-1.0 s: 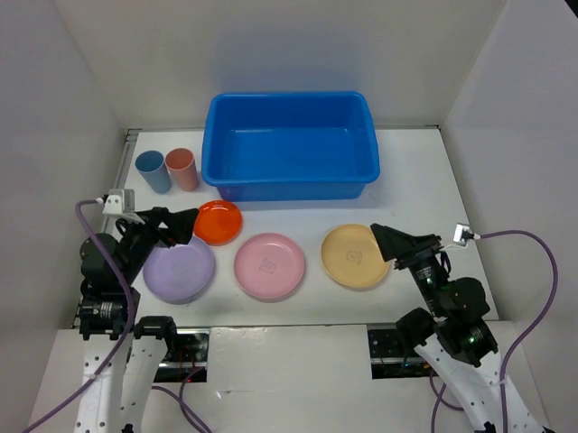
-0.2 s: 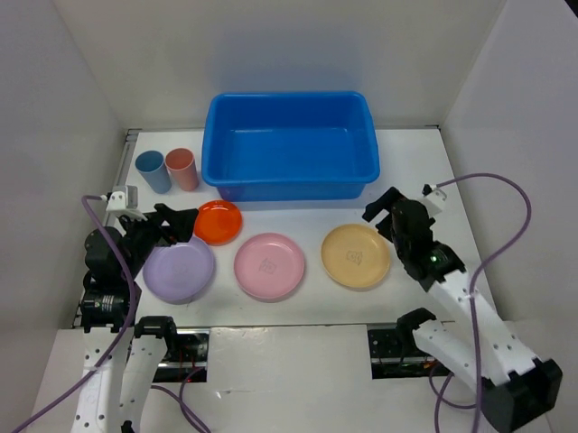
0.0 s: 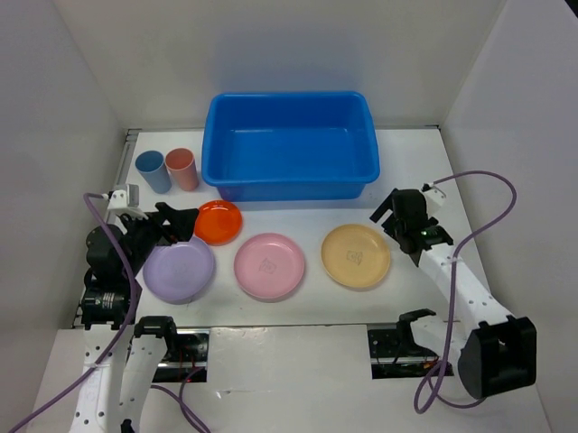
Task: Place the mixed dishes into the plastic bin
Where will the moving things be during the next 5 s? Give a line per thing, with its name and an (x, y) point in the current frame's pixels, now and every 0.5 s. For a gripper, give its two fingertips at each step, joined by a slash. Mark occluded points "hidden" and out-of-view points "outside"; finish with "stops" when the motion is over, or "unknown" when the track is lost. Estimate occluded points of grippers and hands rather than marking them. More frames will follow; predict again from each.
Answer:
yellow plate: (356, 256) (355, 256) (349, 258) (324, 267) (312, 240) (312, 247) (300, 229) (295, 129) (300, 141) (303, 149) (304, 152)
pink plate: (269, 266) (269, 266) (269, 266) (251, 268) (247, 269) (244, 272) stops
robot's right gripper: (379, 216)/(404, 235) (364, 229)/(390, 241) (360, 232)/(379, 240) (338, 243)/(355, 250) (344, 252)/(346, 252) (345, 255)/(345, 255) (339, 238)/(339, 239) (328, 141)/(328, 141) (326, 154)/(327, 154) (330, 154)/(332, 156) (315, 130)/(334, 140)

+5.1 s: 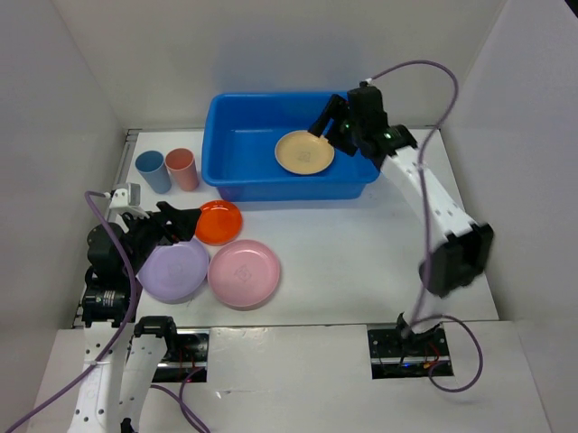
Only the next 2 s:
pink plate: (244, 273) (244, 273) (242, 273) (239, 275) (254, 280)
robot's right gripper: (312, 131)/(334, 143) (300, 238)/(323, 247) (275, 274)/(296, 280) (262, 281)/(266, 282) (289, 282)/(289, 282)

